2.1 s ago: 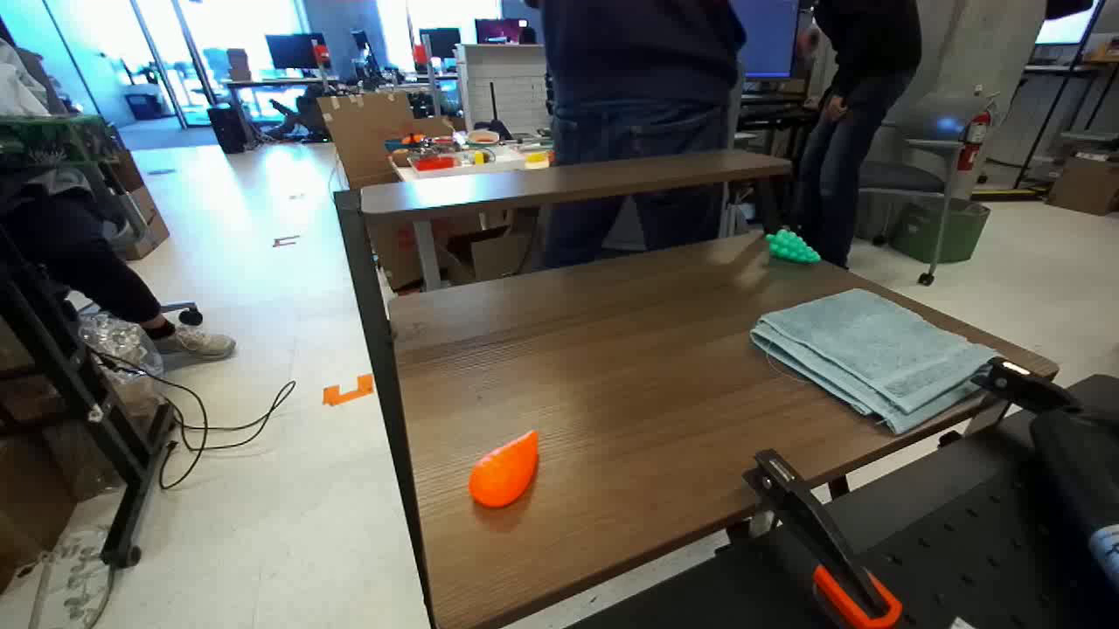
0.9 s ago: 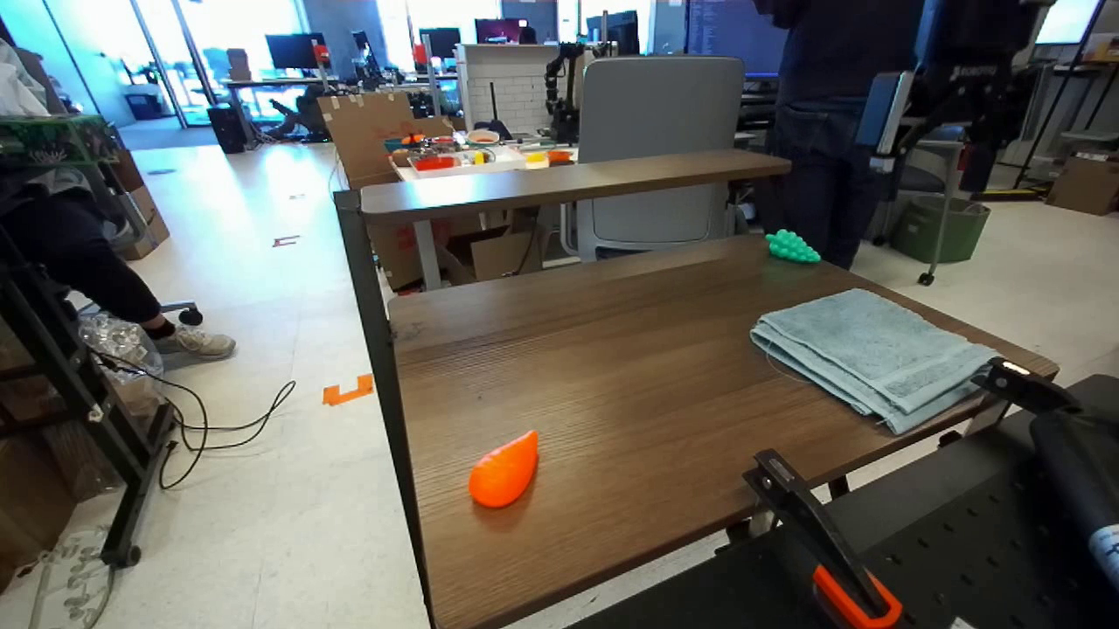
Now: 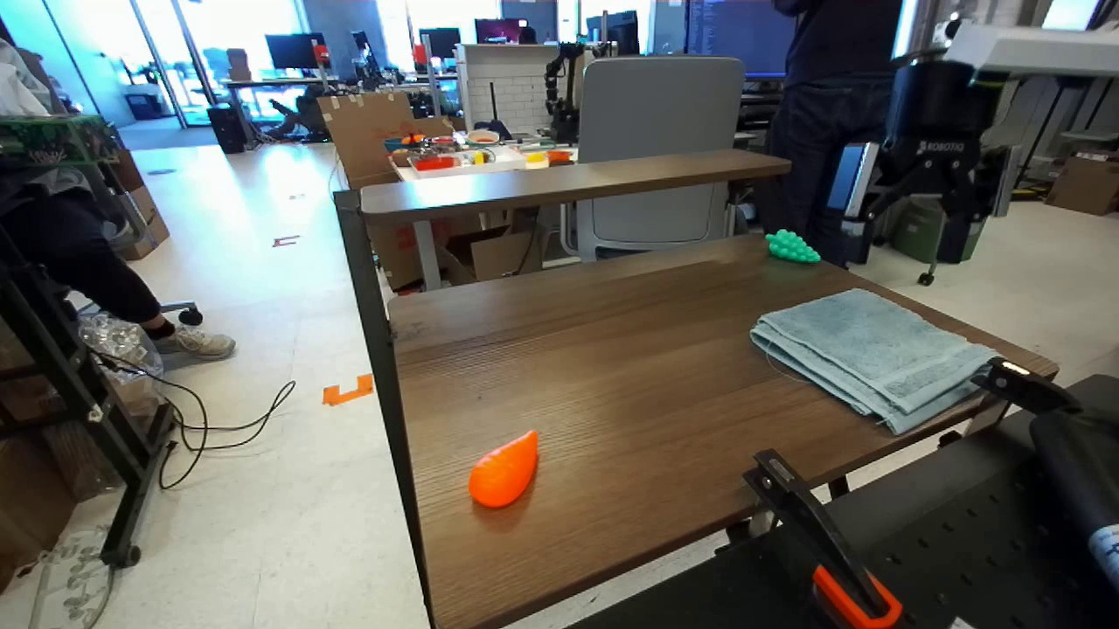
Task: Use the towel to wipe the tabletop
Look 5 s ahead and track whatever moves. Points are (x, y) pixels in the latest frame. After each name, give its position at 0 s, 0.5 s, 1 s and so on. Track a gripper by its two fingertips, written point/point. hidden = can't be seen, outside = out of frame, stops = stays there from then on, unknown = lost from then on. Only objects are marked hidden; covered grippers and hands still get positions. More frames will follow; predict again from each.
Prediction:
light blue folded towel: (872, 355) (872, 355) (872, 353) (888, 345) (913, 335) (843, 318) (773, 301) (764, 295) (755, 289) (726, 292) (680, 299)
gripper: (947, 260)/(862, 262) (896, 353)/(816, 354) (885, 368)/(807, 369) (908, 370)/(826, 369) (929, 360)/(846, 357) (835, 334)/(761, 320) (779, 291)/(715, 273) (763, 297)/(702, 279) (761, 296)/(700, 278) (759, 288)/(702, 271) (683, 307)/(623, 293)

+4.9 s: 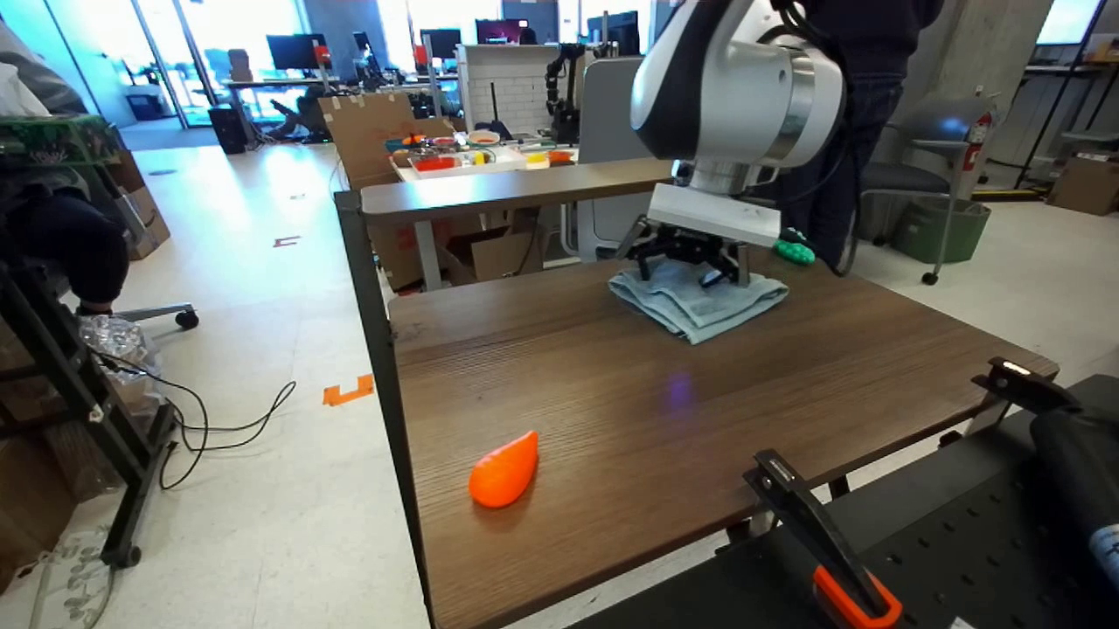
light blue folded towel: (698, 295) (576, 325) (556, 328) (522, 337) (504, 341) (573, 352) (642, 363) (678, 368) (710, 368) (819, 375) (859, 365)
gripper: (700, 303)/(640, 290) (581, 327)/(515, 312) (568, 329)/(501, 313) (534, 336)/(462, 325) (521, 339)/(448, 339) (605, 346)/(534, 347) (676, 366)/(603, 366) (683, 368)/(609, 368) (701, 370)/(629, 377) (824, 370)/(752, 392) (857, 361)/(781, 372)

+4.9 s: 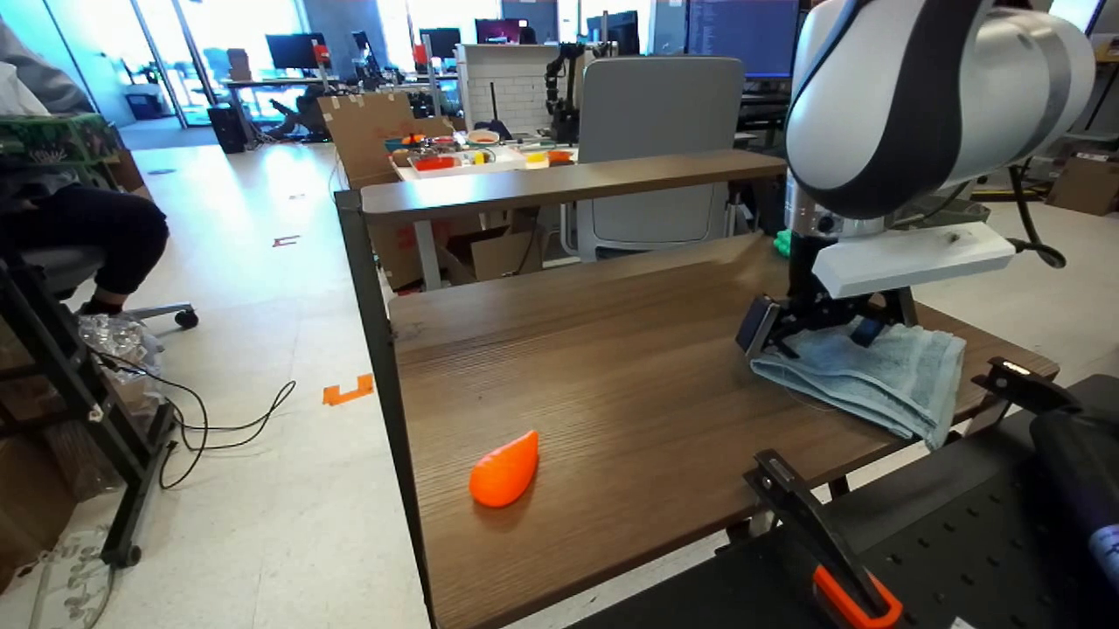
light blue folded towel: (865, 372) (841, 346) (750, 327) (651, 318) (580, 336) (634, 325) (743, 333) (851, 342) (813, 347) (693, 335) (687, 306)
gripper: (857, 364)/(782, 380) (839, 346)/(765, 350) (758, 321)/(692, 323) (657, 320)/(592, 319) (568, 338)/(496, 342) (646, 319)/(581, 326) (788, 312)/(722, 329) (903, 336)/(834, 362) (806, 341)/(746, 367) (691, 337)/(625, 343) (692, 312)/(629, 308)

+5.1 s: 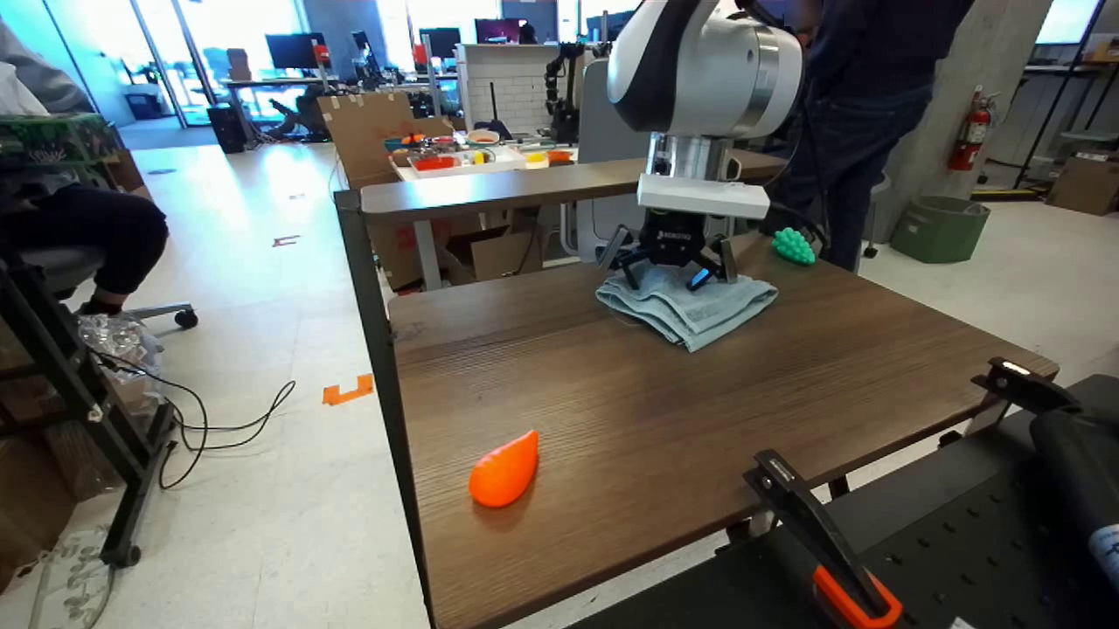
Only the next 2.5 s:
light blue folded towel: (687, 302) (656, 305) (580, 325) (635, 328) (757, 337) (805, 349)
gripper: (693, 310)/(630, 305) (668, 309)/(608, 304) (578, 327)/(512, 326) (643, 330)/(579, 340) (756, 332)/(690, 349) (809, 327)/(737, 335)

